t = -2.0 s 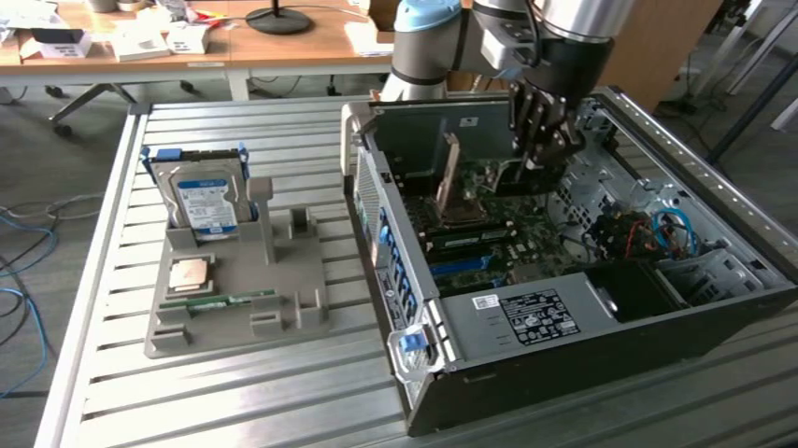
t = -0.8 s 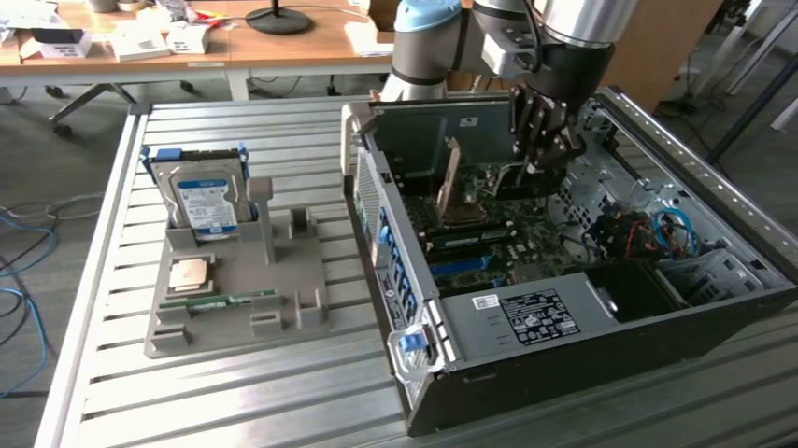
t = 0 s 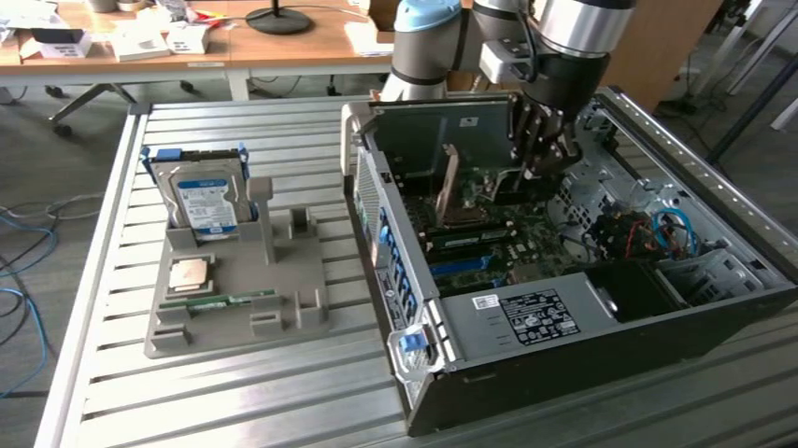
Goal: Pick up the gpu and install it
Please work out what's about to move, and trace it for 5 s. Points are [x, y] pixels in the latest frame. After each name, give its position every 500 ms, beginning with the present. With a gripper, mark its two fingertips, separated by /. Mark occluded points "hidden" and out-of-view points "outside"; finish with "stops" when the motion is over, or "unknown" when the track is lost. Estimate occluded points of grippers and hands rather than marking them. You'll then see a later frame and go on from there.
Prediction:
graphics card with metal bracket: [495, 192] [493, 195] [491, 198] [490, 202] [491, 203] [493, 206] [495, 209] [495, 211] [494, 212] [491, 213] [488, 215]
gripper: [516, 179]/[521, 187] [514, 183]/[520, 191] [513, 186]/[518, 194] [512, 189]/[517, 198] [512, 191]/[518, 199] [515, 194]/[520, 203] [517, 198]/[523, 207] [519, 200]/[524, 209] [517, 201]/[522, 209] [512, 201]/[517, 210] [510, 203]/[515, 212]

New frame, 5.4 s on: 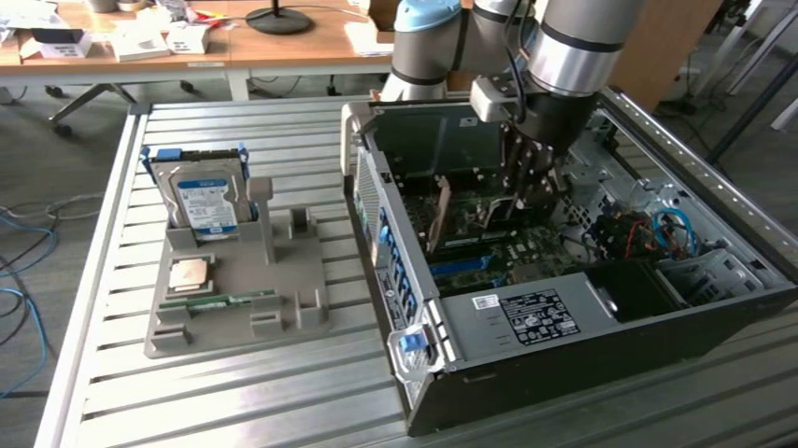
graphics card with metal bracket: [485, 217] [484, 219] [483, 220] [483, 221] [481, 223] [480, 226] [479, 227] [478, 229] stops
gripper: [509, 206]/[514, 215] [507, 210]/[512, 219] [506, 212]/[511, 221] [506, 213]/[511, 222] [505, 216]/[510, 224] [503, 219]/[508, 228] [502, 221]/[507, 230] [502, 222]/[506, 231] [501, 224]/[506, 233] stops

